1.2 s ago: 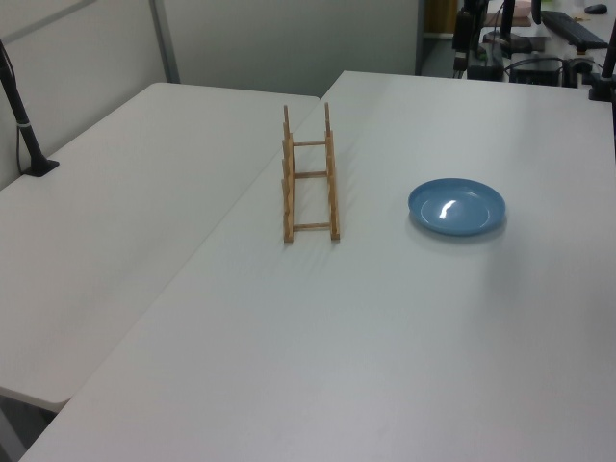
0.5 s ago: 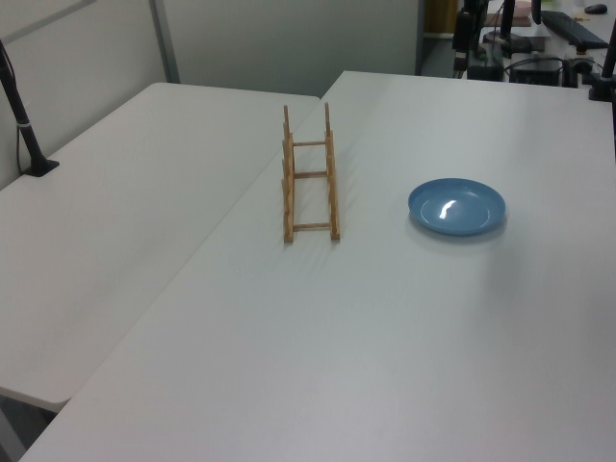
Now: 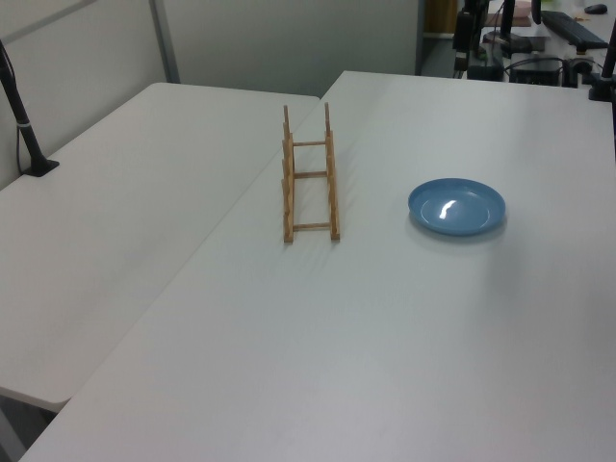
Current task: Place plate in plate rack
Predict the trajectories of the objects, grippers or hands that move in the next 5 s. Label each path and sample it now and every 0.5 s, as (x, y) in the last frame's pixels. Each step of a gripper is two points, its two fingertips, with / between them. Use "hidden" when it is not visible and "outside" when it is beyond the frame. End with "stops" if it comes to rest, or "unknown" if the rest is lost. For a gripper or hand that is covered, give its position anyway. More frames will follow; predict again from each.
blue plate: (456, 206) (456, 206) (456, 206) (456, 206) (456, 206) (456, 206) (456, 206) (454, 205) (449, 201) (430, 173) (387, 113)
gripper: (471, 50)/(460, 69) (485, 63)/(491, 81) (512, 85)/(523, 99) (501, 135)/(503, 148) (498, 166)/(484, 177) (491, 180)/(475, 190) (487, 191)/(477, 198) (480, 191)/(477, 193) (468, 175)/(468, 176) (463, 168)/(462, 168) (419, 100)/(418, 100)

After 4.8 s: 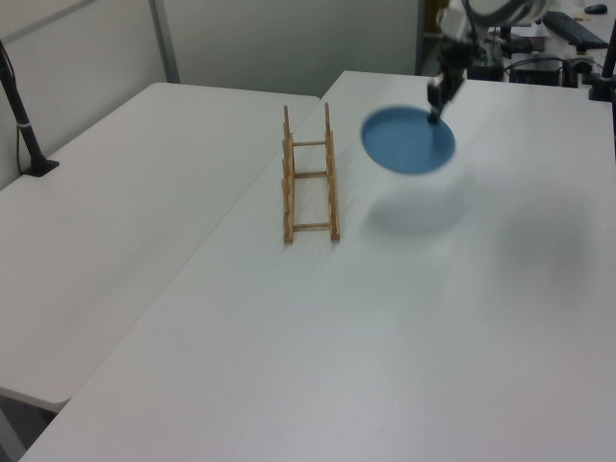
blue plate: (408, 141) (362, 76) (341, 40) (334, 43) (317, 62) (309, 77) (309, 93) (313, 106) stops
gripper: (437, 127)/(436, 128) (383, 46)/(382, 46) (380, 21)/(378, 22) (375, 25)/(374, 26) (357, 47)/(355, 48) (347, 61)/(345, 62) (346, 69)/(343, 70) (359, 61)/(332, 74) (368, 31)/(331, 35) (410, 27)/(368, 27) (464, 39)/(418, 40)

